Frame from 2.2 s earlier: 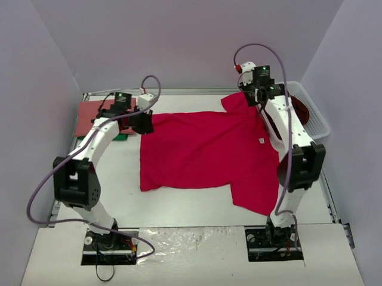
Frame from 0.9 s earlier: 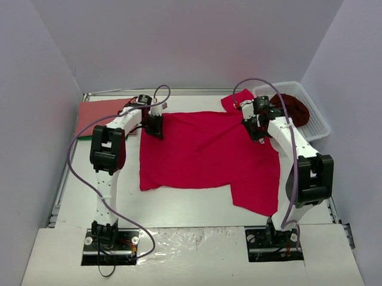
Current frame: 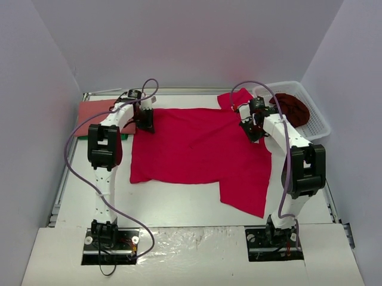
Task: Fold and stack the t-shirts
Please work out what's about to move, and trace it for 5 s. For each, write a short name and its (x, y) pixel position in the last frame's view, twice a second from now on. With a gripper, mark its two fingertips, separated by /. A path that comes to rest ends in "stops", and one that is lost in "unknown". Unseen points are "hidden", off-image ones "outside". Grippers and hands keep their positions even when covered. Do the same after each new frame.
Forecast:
red t-shirt: (207, 150) (206, 150) (206, 150) (206, 150) (206, 150) (206, 150) (206, 150) (206, 149) (205, 146) (200, 140) (198, 138)
robot's left gripper: (154, 133)/(154, 133) (132, 118)/(145, 124) (123, 164)/(132, 176) (128, 182)/(132, 193) (129, 177)/(133, 188) (130, 175)/(132, 180) (129, 176)/(129, 176) (127, 169)/(127, 169) (126, 167)/(126, 167) (116, 155)/(116, 155) (116, 151)/(116, 151)
robot's right gripper: (251, 144)/(251, 144) (254, 147)/(254, 147) (259, 143)/(266, 139) (263, 147)/(270, 144) (267, 149)/(274, 146) (267, 149)/(275, 146) (267, 157)/(267, 157) (257, 166)/(257, 166) (253, 163)/(253, 163) (241, 147)/(241, 147) (243, 153)/(247, 149)

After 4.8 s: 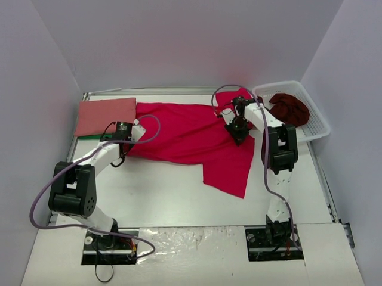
red t-shirt: (198, 138) (198, 138) (198, 138) (198, 138) (198, 138) (198, 139) (198, 138) (197, 140) (197, 144) (196, 146) (198, 147)
robot's left gripper: (116, 152)/(116, 152) (117, 153)/(117, 153) (118, 155)/(118, 155) (118, 155)/(118, 155) (119, 156)/(119, 156) (119, 155)/(119, 155) (120, 156)/(120, 156) (123, 163)/(123, 163) (120, 172)/(120, 172) (121, 180)/(121, 180) (123, 183)/(123, 183)
robot's right gripper: (238, 146)/(238, 146) (250, 172)/(252, 166) (245, 192)/(246, 185) (244, 200)/(244, 193) (242, 203)/(243, 195) (244, 199)/(244, 196) (245, 197)/(245, 197) (251, 188)/(251, 188) (255, 186)/(255, 186) (259, 184)/(259, 184) (258, 178)/(258, 178)

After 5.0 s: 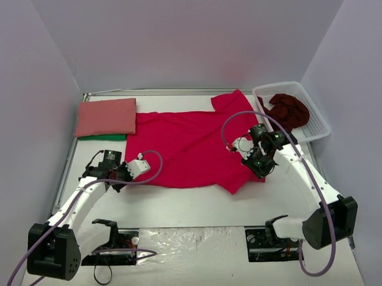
red t-shirt: (198, 147) (197, 141) (196, 138) (196, 138) (196, 138) (196, 138) (196, 138) (196, 138) (196, 138) (197, 138) (201, 140)
robot's left gripper: (123, 183)/(123, 183) (122, 174)/(122, 174) (123, 165)/(123, 165) (125, 158)/(125, 159) (119, 155)/(125, 164) (119, 161)/(123, 168) (122, 168)/(124, 175) (125, 173)/(126, 175) (127, 173)/(127, 173) (127, 173)/(127, 173) (119, 169)/(119, 169)
robot's right gripper: (258, 178)/(258, 178) (251, 146)/(251, 146) (241, 135)/(241, 135) (241, 133)/(241, 133) (238, 131)/(243, 126) (246, 136)/(253, 129) (252, 154)/(259, 148) (255, 157)/(262, 152) (257, 164)/(262, 160) (261, 168)/(261, 168) (269, 168)/(269, 168)

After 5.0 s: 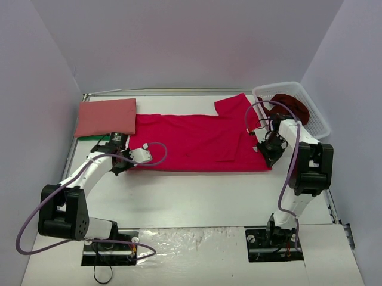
robot's left gripper: (119, 169)/(119, 169) (117, 181)/(117, 182) (119, 163)/(122, 169) (120, 159)/(127, 163) (116, 160)/(123, 164) (116, 161)/(123, 165) (117, 161)/(124, 165) (117, 162)/(125, 167) stops
robot's right gripper: (269, 168)/(269, 168) (268, 176)/(271, 174) (266, 152)/(270, 149) (237, 163)/(239, 160) (229, 168)/(231, 164) (231, 167)/(231, 167) (232, 163)/(232, 163) (226, 154)/(226, 154) (220, 151)/(220, 151) (219, 150)/(220, 147) (214, 147)/(216, 141)

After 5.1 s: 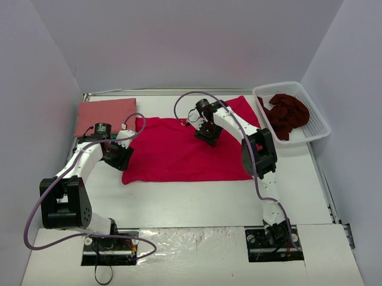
red t-shirt: (200, 145) (200, 145) (200, 145) (200, 145) (200, 147) (199, 153) (199, 160) (199, 160) (203, 164) (204, 166) (205, 166)
robot's left gripper: (118, 165)/(125, 169) (118, 167)/(125, 173) (128, 172)/(128, 172) (134, 158)/(134, 158) (136, 162)/(136, 162) (134, 177)/(134, 177) (133, 185)/(133, 185) (135, 164)/(135, 164) (131, 160)/(131, 160) (132, 160)/(135, 164) (134, 132)/(140, 137)
robot's right gripper: (213, 146)/(216, 140) (236, 139)/(243, 130) (249, 156)/(249, 156) (244, 157)/(244, 157) (245, 162)/(245, 162) (251, 177)/(251, 177) (255, 177)/(255, 177) (244, 161)/(244, 161) (247, 171)/(247, 171) (252, 178)/(252, 178) (241, 154)/(243, 152)

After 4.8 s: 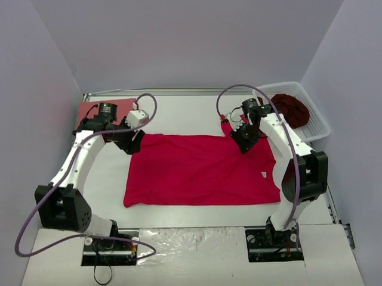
robot's left gripper: (131, 143)/(138, 150) (142, 134)/(146, 138) (137, 132)/(141, 136) (137, 135)/(142, 139) (142, 135)/(144, 136) (141, 138)/(142, 138) (140, 140)/(140, 140) (136, 135)/(136, 135) (131, 139)/(131, 139) (130, 142)/(130, 142) (128, 145)/(128, 145)
robot's right gripper: (242, 154)/(244, 152) (244, 162)/(246, 160) (243, 163)/(246, 161) (243, 165)/(245, 163) (243, 165)/(246, 163) (244, 165)/(246, 163) (247, 142)/(250, 139) (243, 122)/(247, 120) (242, 114)/(247, 111) (242, 114)/(247, 111) (241, 111)/(246, 109)

